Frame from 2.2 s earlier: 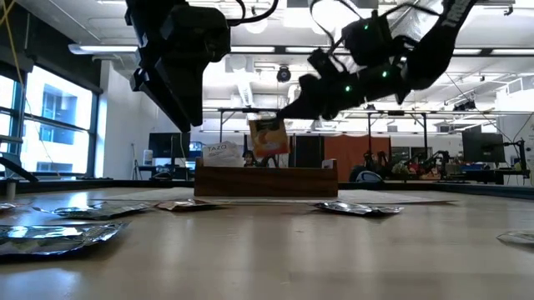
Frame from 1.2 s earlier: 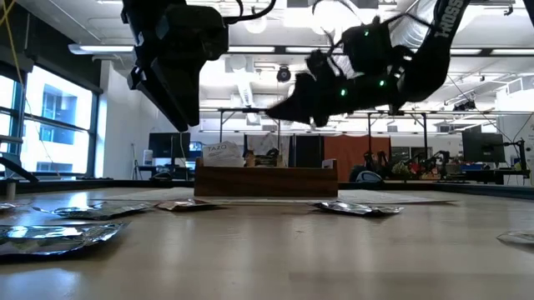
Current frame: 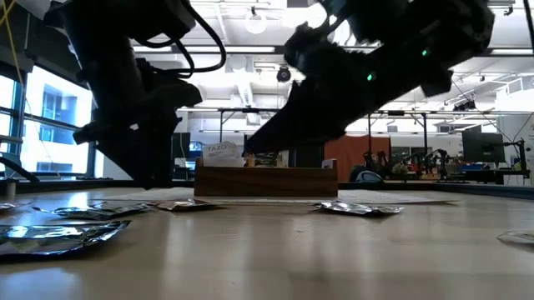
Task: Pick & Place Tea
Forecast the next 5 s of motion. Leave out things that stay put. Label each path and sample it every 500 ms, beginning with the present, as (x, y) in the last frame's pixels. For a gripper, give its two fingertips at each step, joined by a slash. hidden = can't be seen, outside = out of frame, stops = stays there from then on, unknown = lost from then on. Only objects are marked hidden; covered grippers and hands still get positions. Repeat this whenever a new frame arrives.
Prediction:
orange tea packet: (187, 205) (206, 204) (225, 204) (239, 203) (230, 204) (248, 176) (284, 132) (285, 141) (279, 156) (275, 164) hidden
robot's left gripper: (151, 186)/(167, 183) (166, 182)/(184, 177) (160, 200)/(179, 194) (195, 212)/(217, 201) (199, 209)/(221, 198) (194, 189)/(213, 180) (184, 167)/(201, 159) (184, 166)/(202, 158) (175, 170)/(192, 164) stops
robot's right gripper: (247, 141)/(249, 145) (233, 187)/(242, 194) (233, 189)/(245, 201) (242, 199)/(254, 210) (252, 209)/(257, 215) (270, 203)/(270, 203) (294, 84)/(294, 84) (285, 131)/(285, 131) (280, 147)/(280, 147) (272, 147)/(266, 143) (267, 120)/(264, 114)

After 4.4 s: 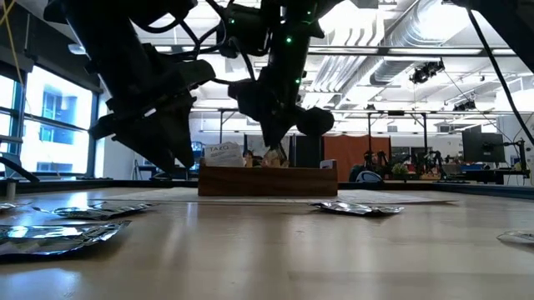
orange tea packet: (3, 207) (3, 207) (3, 207) (3, 207) (3, 207) (109, 203) (176, 200) (192, 199) (193, 199) (199, 199) (209, 199)
dark foil tea packet: (95, 211) (95, 211) (95, 211) (95, 211) (95, 211) (177, 204) (235, 200) (251, 198) stops
robot's left gripper: (174, 170)/(191, 164) (174, 170)/(191, 164) (157, 143)/(172, 134) (80, 114)/(89, 102) outside (93, 206)/(102, 206) (217, 180)/(235, 169) (158, 180)/(178, 176) (160, 187)/(180, 183) (171, 200)/(191, 195) (172, 202)/(193, 195)
robot's right gripper: (274, 146)/(271, 144) (263, 127)/(259, 121) (306, 93)/(305, 91) (330, 66)/(326, 70) (332, 74)/(328, 77) (327, 63)/(323, 67) (326, 64)/(323, 68) (295, 107)/(293, 109) (233, 200)/(228, 191) (221, 198)/(215, 186) (241, 202)/(237, 195)

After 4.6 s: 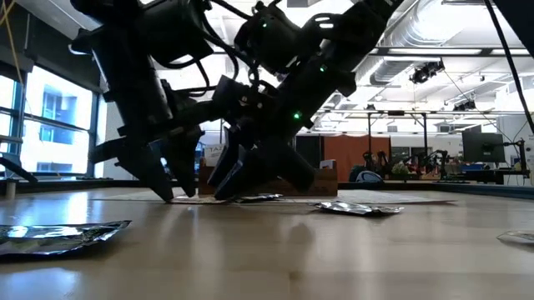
orange tea packet: (200, 199) (211, 199) (222, 199) (223, 199) (235, 201) (227, 199) (227, 199) (229, 199) (230, 199) (228, 199) (232, 183)
dark foil tea packet: (251, 198) (252, 198) (254, 198) (254, 198) (276, 198) (269, 198) stops
wooden tea box: (268, 181) (268, 181) (268, 181) (269, 181) (281, 181) stops
white paper mat: (274, 197) (274, 197) (274, 197) (274, 197) (285, 196) stops
robot's left gripper: (172, 201)/(193, 195) (179, 200)/(200, 192) (200, 186)/(217, 179) (188, 192)/(203, 189) (204, 199)/(220, 194) (188, 200)/(203, 199) (204, 184)/(219, 182) (201, 185)/(214, 183) (205, 185)/(217, 183) (206, 203)/(216, 204) (205, 206)/(206, 206)
robot's right gripper: (223, 199)/(218, 187) (248, 196)/(244, 189) (287, 200)/(283, 196) (278, 204)/(280, 206) (287, 171)/(290, 179) (283, 170)/(290, 181) (276, 165)/(284, 178) stops

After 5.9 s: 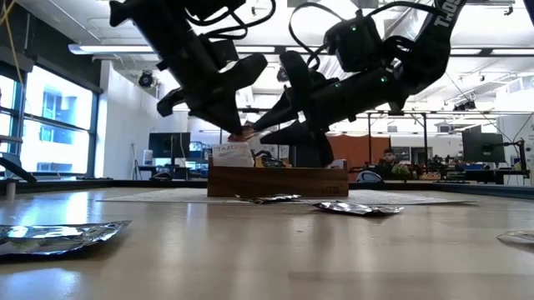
orange tea packet: (245, 135) (262, 135) (278, 135) (287, 151) (283, 159) (275, 163) (274, 168) (273, 172) stops
robot's left gripper: (240, 132)/(240, 132) (243, 130)/(245, 130) (235, 134)/(245, 132) (210, 103)/(219, 100) (206, 102)/(215, 99) (202, 104)/(211, 102) (215, 140)/(224, 138) (223, 186)/(232, 186) (208, 187)/(216, 189) (209, 176)/(218, 177) (214, 158)/(222, 158)
robot's right gripper: (254, 125)/(260, 137) (257, 130)/(257, 131) (269, 134)/(269, 134) (291, 150)/(291, 150) (281, 159)/(281, 159) (278, 159)/(279, 158) (272, 149)/(272, 148) (282, 111)/(284, 110) (301, 94)/(299, 97) (382, 79)/(370, 89) outside/(506, 98)

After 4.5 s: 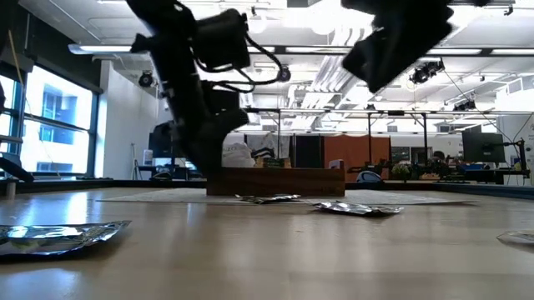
orange tea packet: (527, 239) (527, 239) (526, 238) (524, 236) (522, 235) (412, 98) (356, 76) (348, 63) (347, 43) (349, 36) (340, 50)
robot's left gripper: (209, 176)/(218, 177) (214, 158)/(222, 158) (219, 158)/(228, 156) (218, 159)/(226, 157) (220, 158)/(228, 157) (282, 90)/(286, 86) (289, 88)/(292, 82) (311, 62)/(314, 57) (308, 65)/(311, 61) (322, 44)/(322, 41) (313, 58)/(313, 58)
robot's right gripper: (382, 79)/(370, 89) outside/(506, 98) outside outside/(513, 280) outside (368, 65)/(367, 66) (345, 92)/(344, 93) (338, 75)/(338, 76) (335, 55)/(335, 55) (332, 48)/(332, 49) (333, 43)/(326, 60)

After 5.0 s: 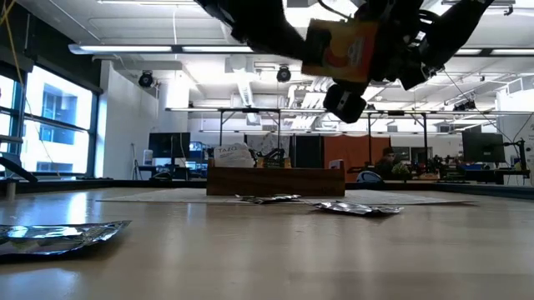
orange tea packet: (340, 50) (270, 117) (269, 126) (277, 142) (274, 148) (272, 157) (272, 165) (272, 165) (273, 172) stops
robot's left gripper: (313, 58)/(313, 58) (251, 122)/(251, 122) (254, 121)/(254, 121) (256, 144)/(256, 144) (262, 143)/(262, 143) (259, 142)/(260, 143) (264, 130)/(267, 131) (229, 82)/(235, 84) (214, 63)/(219, 65) (211, 63)/(217, 65) (162, 75)/(166, 79)
robot's right gripper: (333, 43)/(326, 60) (312, 108)/(310, 119) (320, 120)/(317, 130) (300, 124)/(302, 125) (291, 150)/(294, 149) (288, 150)/(289, 150) (291, 152)/(291, 152) (260, 117)/(260, 117) (259, 150)/(260, 150) (282, 142)/(282, 142) (307, 81)/(307, 81)

